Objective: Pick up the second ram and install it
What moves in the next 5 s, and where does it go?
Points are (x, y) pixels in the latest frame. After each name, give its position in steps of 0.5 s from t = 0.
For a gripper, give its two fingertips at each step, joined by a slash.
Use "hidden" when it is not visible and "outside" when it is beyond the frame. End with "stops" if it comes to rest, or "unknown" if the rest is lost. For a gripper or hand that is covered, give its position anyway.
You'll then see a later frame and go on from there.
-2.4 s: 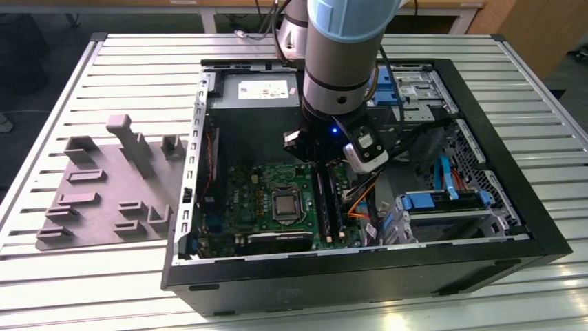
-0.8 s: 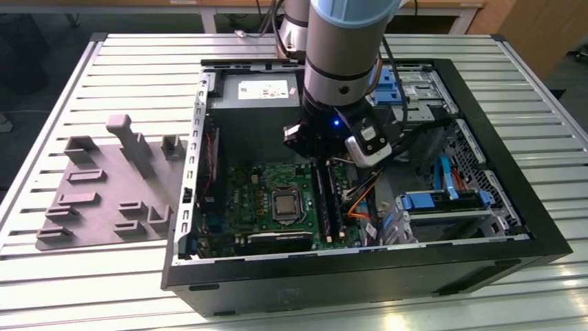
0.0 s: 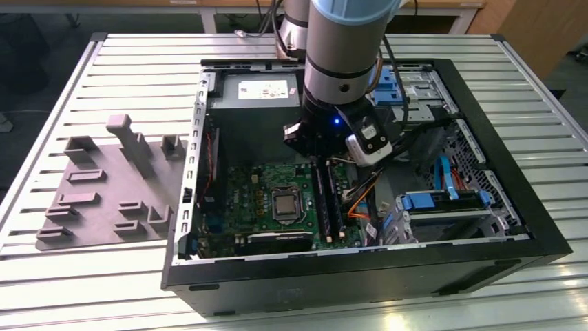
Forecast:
gripper: (322, 167)/(322, 167) (322, 167)/(322, 167) (322, 168)/(322, 168) (323, 171)/(322, 171) (323, 173)/(323, 173) (323, 174)/(323, 174) (324, 175)/(323, 176) (324, 177)/(324, 177) (324, 179)/(324, 179) stops

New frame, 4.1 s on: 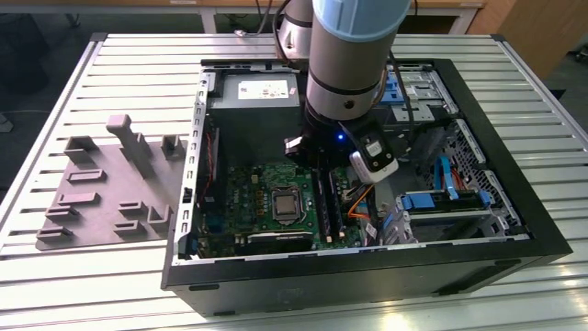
gripper: (324, 179)/(324, 179) (325, 180)/(324, 180) (325, 182)/(324, 182) (325, 184)/(325, 184) (325, 186)/(325, 186) (326, 188)/(326, 188) (326, 190)/(326, 190) (327, 192)/(326, 192) (327, 195)/(327, 195) stops

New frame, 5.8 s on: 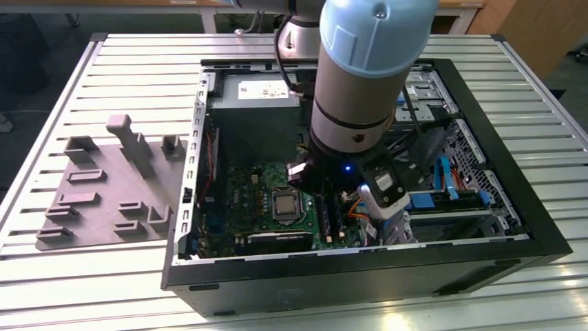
gripper: (328, 203)/(328, 203) (329, 205)/(328, 205) (329, 208)/(329, 208) (330, 210)/(329, 210) (330, 213)/(329, 213) stops

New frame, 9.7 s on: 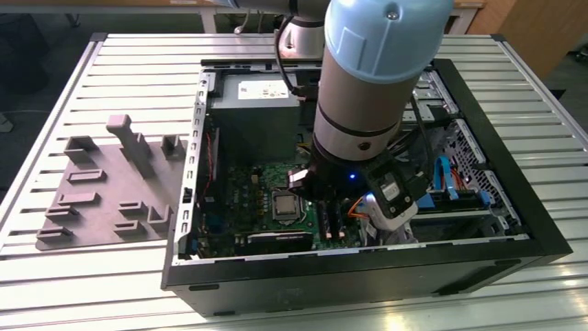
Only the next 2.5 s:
gripper: (331, 209)/(330, 210) (330, 207)/(330, 207) (330, 204)/(329, 204) (329, 201)/(329, 201) (329, 198)/(328, 198) (328, 195)/(328, 195)

